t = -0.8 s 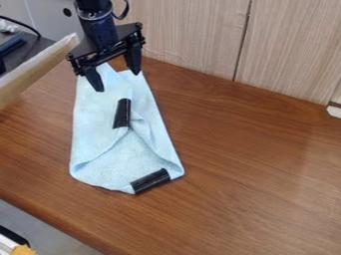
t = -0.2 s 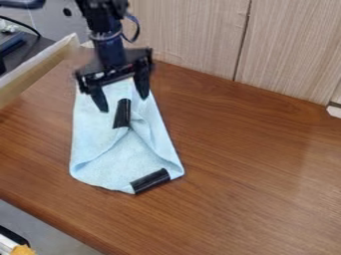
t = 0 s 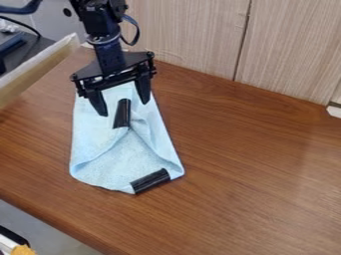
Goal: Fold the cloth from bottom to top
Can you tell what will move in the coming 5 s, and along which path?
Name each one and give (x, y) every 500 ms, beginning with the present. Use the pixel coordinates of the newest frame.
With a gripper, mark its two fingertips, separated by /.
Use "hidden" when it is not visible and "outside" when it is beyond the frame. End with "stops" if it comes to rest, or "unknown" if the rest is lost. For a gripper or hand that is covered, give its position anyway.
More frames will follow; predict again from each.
light blue cloth: (120, 132) (120, 132) (120, 132) (121, 132) (124, 133) (125, 133) (129, 131) (127, 111) (121, 97) (113, 97) (107, 97)
black robot gripper: (104, 116)/(145, 104) (115, 148)/(160, 141) (119, 169)/(165, 170) (126, 176)/(166, 179) (137, 183)/(163, 185) (144, 184)/(156, 184) (155, 171)/(166, 169) (150, 117)/(161, 115) (135, 88)/(145, 86) (123, 94)/(133, 92) (115, 98)/(127, 95)

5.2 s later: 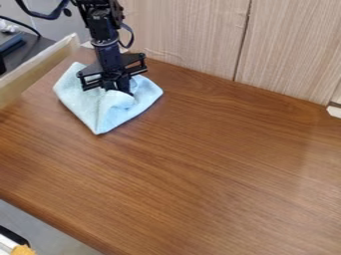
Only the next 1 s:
black robot gripper: (113, 99)/(127, 96) (103, 106)/(131, 98) (100, 106)/(134, 97)

